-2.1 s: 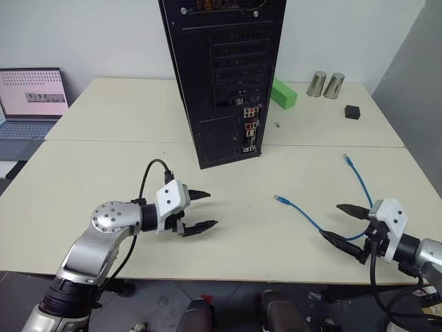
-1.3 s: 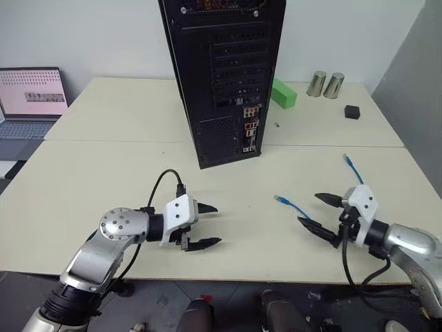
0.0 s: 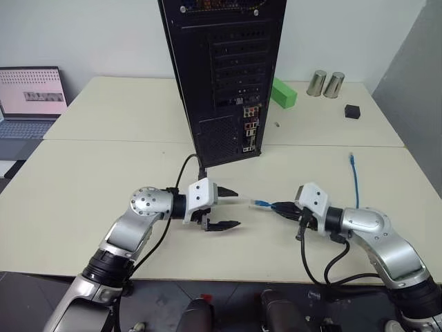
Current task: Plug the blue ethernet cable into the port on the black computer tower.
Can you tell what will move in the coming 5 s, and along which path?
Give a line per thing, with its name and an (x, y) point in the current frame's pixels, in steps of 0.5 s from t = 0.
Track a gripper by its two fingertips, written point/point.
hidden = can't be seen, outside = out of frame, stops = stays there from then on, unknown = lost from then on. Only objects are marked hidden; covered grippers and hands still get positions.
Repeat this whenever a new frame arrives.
blue ethernet cable: (319, 209) (311, 213) (311, 213) (314, 212) (314, 210) (314, 208) (313, 207) (313, 206) (312, 203) (305, 187) (297, 178)
left gripper: (239, 195)/(241, 223) (246, 203)/(246, 223) (245, 210)/(245, 216) (252, 209)/(251, 216) (254, 203)/(252, 210) (254, 197)/(252, 205) (253, 197)/(251, 204) (245, 191)/(247, 204) (227, 173)/(237, 201) (214, 160)/(238, 179) (205, 156)/(235, 170)
right gripper: (271, 204)/(271, 208) (260, 214)/(259, 217) (260, 213)/(258, 216) (274, 204)/(269, 226) (268, 199)/(258, 222) (259, 199)/(250, 214) (256, 201)/(252, 207) (257, 198)/(254, 203) (260, 187)/(258, 192) (256, 153)/(254, 158) (252, 135)/(250, 139)

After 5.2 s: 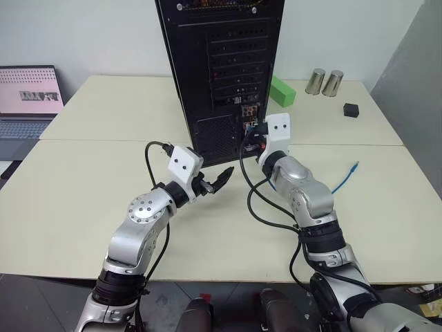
blue ethernet cable: (294, 174) (295, 175) (294, 174) (293, 173) (292, 172) (291, 171) (288, 170) (283, 169) (280, 168) (284, 169) (287, 171)
left gripper: (201, 155)/(234, 167) (202, 156)/(235, 168) (203, 156)/(236, 168) (203, 156)/(236, 168) (203, 156)/(236, 168) (203, 156)/(236, 168) (202, 152)/(235, 164) (201, 150)/(235, 164) (203, 152)/(237, 166) (203, 154)/(236, 168) (187, 153)/(221, 167)
right gripper: (251, 128)/(248, 132) (250, 129)/(247, 133) (250, 128)/(247, 132) (249, 126)/(246, 130) (248, 125)/(245, 129) (246, 124)/(244, 128) (245, 120)/(241, 127) (242, 116)/(235, 127) (239, 116)/(233, 126) (245, 124)/(236, 137) (269, 132)/(251, 150)

